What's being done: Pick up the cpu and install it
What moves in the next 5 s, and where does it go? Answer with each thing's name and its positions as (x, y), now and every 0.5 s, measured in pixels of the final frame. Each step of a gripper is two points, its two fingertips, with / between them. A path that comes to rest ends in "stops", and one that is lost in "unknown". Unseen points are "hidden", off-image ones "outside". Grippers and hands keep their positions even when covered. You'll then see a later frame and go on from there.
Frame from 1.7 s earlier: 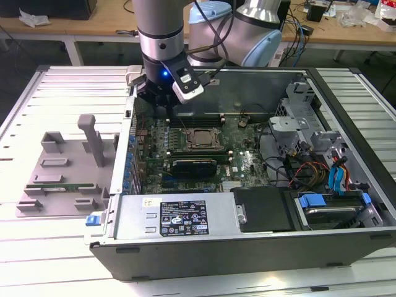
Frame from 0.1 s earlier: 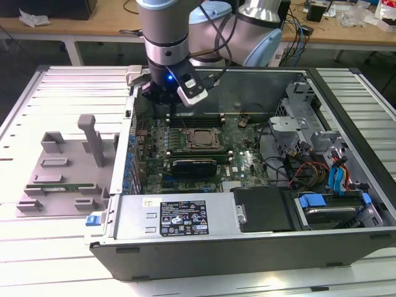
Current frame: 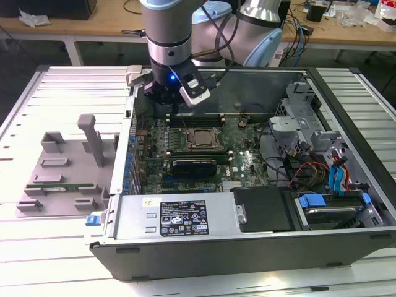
metal CPU socket lever: (183, 122) (186, 121) (192, 122) (199, 123) stops
gripper: (176, 112)/(175, 112) (182, 112)/(182, 112) (185, 112)/(185, 112) (191, 112)/(191, 112) (192, 115)/(192, 115) (192, 115)/(192, 115) (192, 117)/(192, 117) (194, 118)/(193, 118) (194, 119)/(194, 119) stops

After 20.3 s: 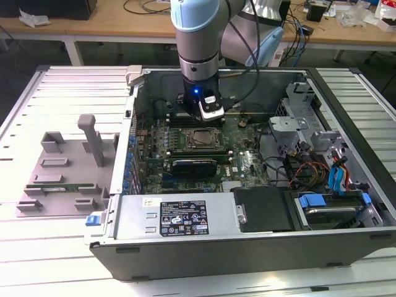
gripper: (205, 125)/(205, 125) (205, 130)/(205, 130) (206, 135)/(206, 135) (206, 137)/(206, 137) (206, 136)/(206, 136) (206, 135)/(206, 135) (206, 135)/(205, 135) (205, 135)/(205, 135) (206, 132)/(206, 132) stops

